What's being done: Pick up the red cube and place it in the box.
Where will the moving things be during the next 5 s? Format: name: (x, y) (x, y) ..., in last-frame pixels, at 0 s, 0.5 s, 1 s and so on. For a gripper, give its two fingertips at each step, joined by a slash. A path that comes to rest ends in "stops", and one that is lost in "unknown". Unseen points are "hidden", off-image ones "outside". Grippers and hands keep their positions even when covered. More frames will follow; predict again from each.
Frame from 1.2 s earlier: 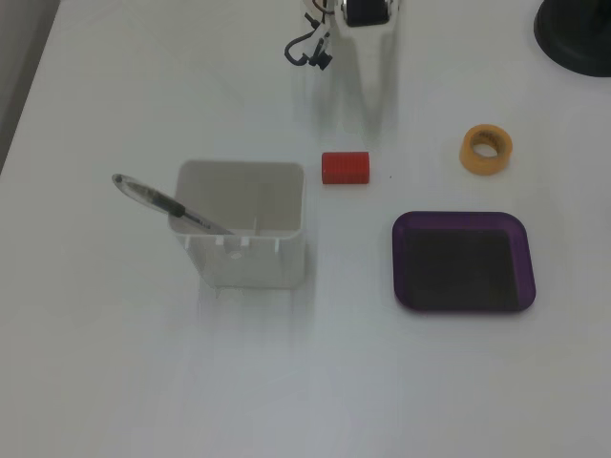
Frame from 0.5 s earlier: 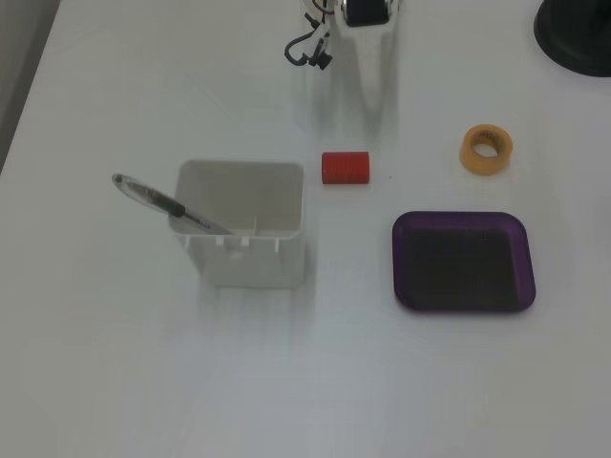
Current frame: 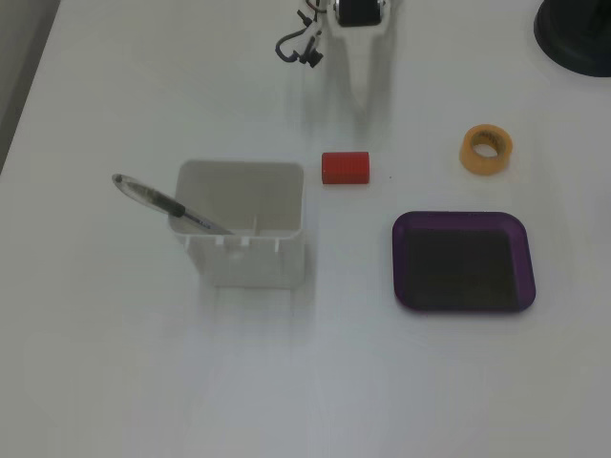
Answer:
red block: (346, 168) (346, 168) (346, 168) (346, 168) (346, 163) (385, 131) (439, 156) (460, 219) (463, 252) (466, 251) (469, 251)
gripper: (358, 93)/(358, 93) (349, 123)/(349, 124) (349, 155)/(353, 180) (349, 155)/(354, 179) (348, 163)/(350, 169) (364, 135)/(367, 140) (461, 145)/(467, 147) (472, 226)/(477, 230) (471, 240)/(478, 246) (486, 217)/(503, 230) (484, 141)/(503, 153)

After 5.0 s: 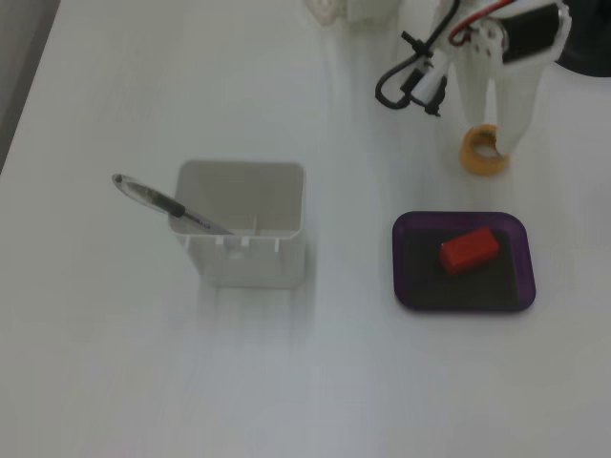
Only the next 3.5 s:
gripper: (484, 141)/(503, 153) (404, 84)/(414, 95) (385, 74)/(391, 81) (339, 85)/(339, 89) (342, 93)/(341, 98) (353, 89)/(354, 89) stops

